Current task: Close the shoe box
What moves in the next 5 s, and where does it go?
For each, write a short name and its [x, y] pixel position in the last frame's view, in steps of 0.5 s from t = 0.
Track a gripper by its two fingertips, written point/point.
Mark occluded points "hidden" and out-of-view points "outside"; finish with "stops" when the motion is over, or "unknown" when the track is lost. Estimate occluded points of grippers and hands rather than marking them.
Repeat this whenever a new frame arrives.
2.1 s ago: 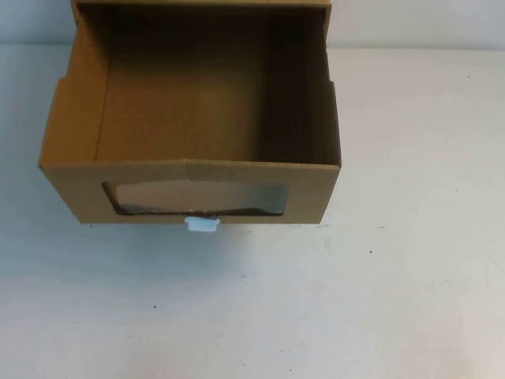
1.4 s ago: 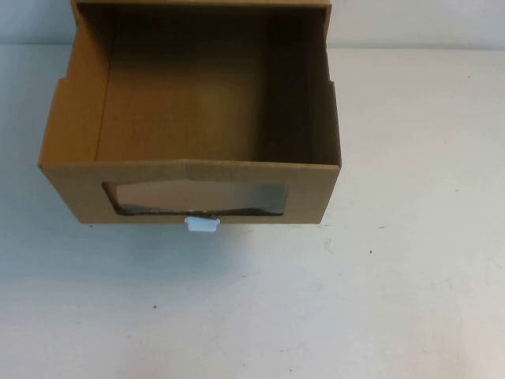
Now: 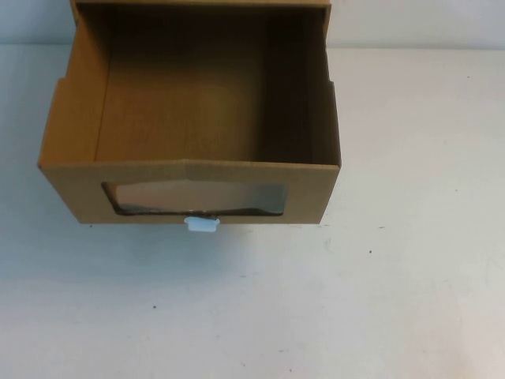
brown cardboard shoe box drawer: [193, 117] [193, 117] [193, 117] [193, 117] [193, 117] [193, 117] [193, 117] [194, 116] [195, 115] [197, 99] [198, 87]
robot's left gripper: outside [45, 48]/[45, 48] outside outside outside outside stops
robot's right gripper: outside outside outside outside outside outside outside [335, 259]/[335, 259] [253, 195]/[253, 195] [243, 147]/[243, 147] [250, 88]/[250, 88]

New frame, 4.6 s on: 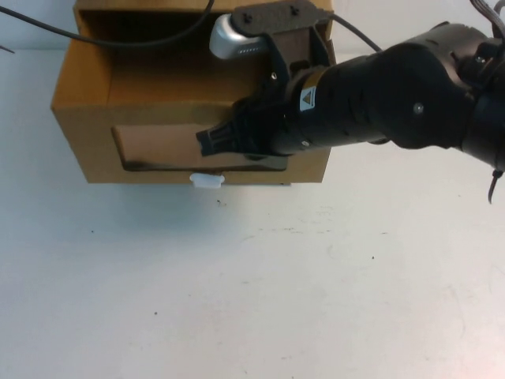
brown cardboard shoe box drawer: [197, 95] [198, 85] [199, 74] [201, 63] [202, 53] stops
robot's left gripper: outside outside outside outside outside outside outside outside outside [13, 348]/[13, 348] [13, 343]/[13, 343]
robot's right gripper: [242, 134]/[242, 134] [254, 92]/[254, 92] [252, 72]/[252, 72] [239, 56]/[239, 56] [238, 38]/[238, 38] [245, 46]/[245, 46] outside [473, 76]/[473, 76] outside outside outside

